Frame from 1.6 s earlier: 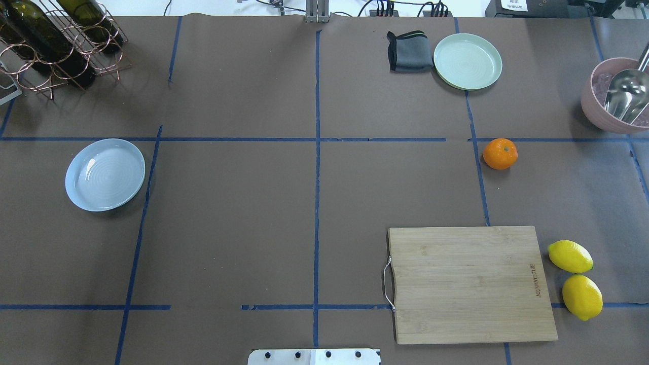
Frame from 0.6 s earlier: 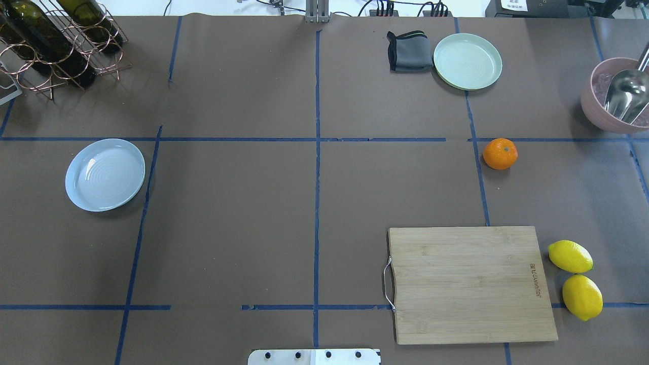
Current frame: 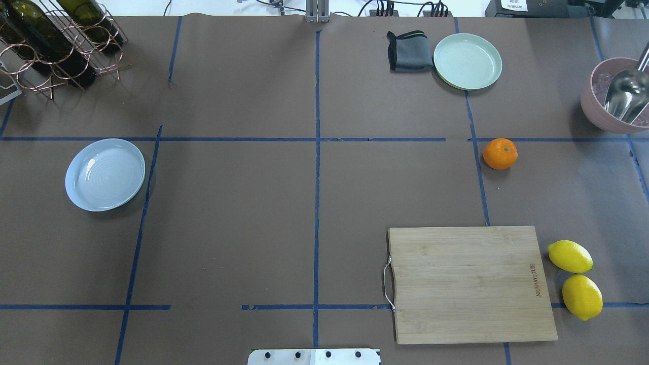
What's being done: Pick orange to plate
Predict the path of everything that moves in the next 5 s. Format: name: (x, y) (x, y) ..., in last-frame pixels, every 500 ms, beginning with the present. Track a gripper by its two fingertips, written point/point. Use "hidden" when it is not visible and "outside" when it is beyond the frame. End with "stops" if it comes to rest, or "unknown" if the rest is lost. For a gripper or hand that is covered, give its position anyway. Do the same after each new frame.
robot's left gripper: outside outside/(23, 127) (23, 138)/(58, 136) (53, 144)/(86, 142) (64, 146)/(94, 144) (66, 148)/(93, 147) (74, 157)/(99, 156) (77, 160)/(96, 160) (68, 166)/(87, 166) stops

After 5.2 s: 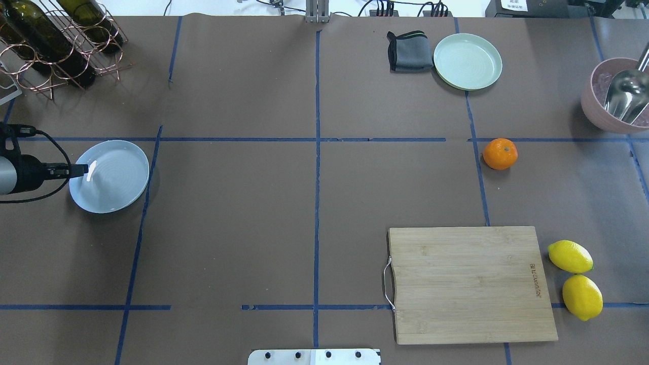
light blue plate: (110, 176) (115, 175) (117, 172) (138, 136) (215, 85) (296, 133) (311, 162) (311, 167) (311, 171) stops
robot's left gripper: (70, 169)/(88, 169) (81, 169)/(82, 169) (86, 172)/(87, 172) (97, 116)/(98, 116) (177, 91)/(178, 91) (260, 145)/(260, 145) (274, 171)/(275, 171) (272, 175)/(287, 168) (259, 158)/(294, 143) (249, 146)/(285, 132) (247, 143)/(284, 130)
robot's right gripper: outside outside outside outside outside (603, 99)/(639, 104) (560, 104)/(597, 108) (543, 116)/(581, 118) (518, 135)/(555, 133) (496, 134)/(531, 132) (488, 143)/(522, 140)

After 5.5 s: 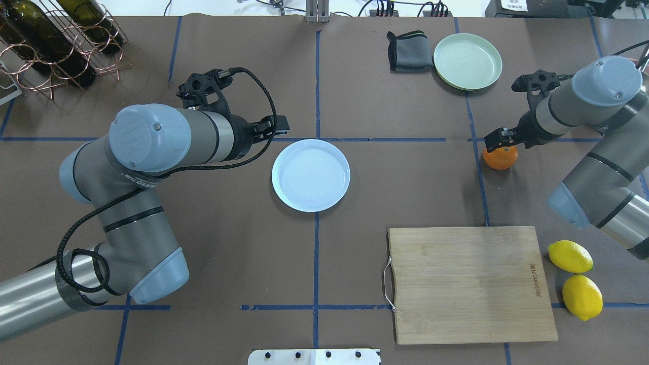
orange: (500, 154) (499, 154) (498, 154) (496, 150) (492, 136) (437, 114) (347, 128) (309, 150) (311, 155) (311, 162) (312, 161)
robot's left gripper: (246, 143)/(283, 129) (245, 143)/(282, 129) (243, 144)/(279, 130) (243, 144)/(279, 130) (235, 133)/(273, 121) (192, 98)/(232, 96) (107, 68)/(148, 73) (74, 62)/(115, 70) (58, 75)/(99, 84) (46, 81)/(88, 89) outside
robot's right gripper: (486, 149)/(520, 146) (482, 153)/(516, 150) (476, 154)/(509, 150) (473, 150)/(506, 146) (476, 124)/(501, 123) (417, 90)/(445, 95) (329, 110)/(359, 114) (286, 148)/(315, 149) (292, 154)/(324, 155) (300, 124)/(339, 125) (411, 62)/(453, 57)

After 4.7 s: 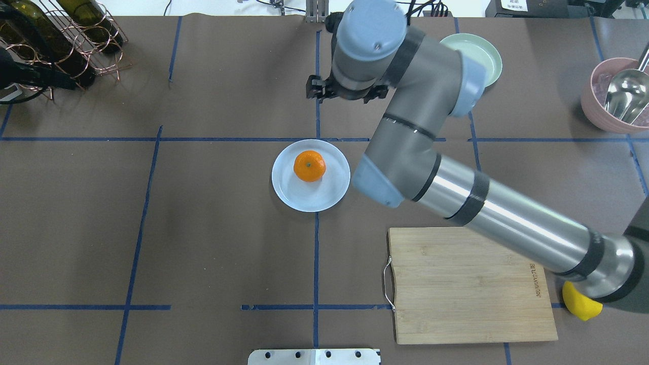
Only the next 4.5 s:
robot's left gripper: (27, 78)/(69, 85) outside outside outside outside outside outside outside outside outside
robot's right gripper: (326, 97)/(366, 97) (463, 58)/(505, 50) (591, 82)/(630, 71) (644, 105)/outside outside outside outside outside stops

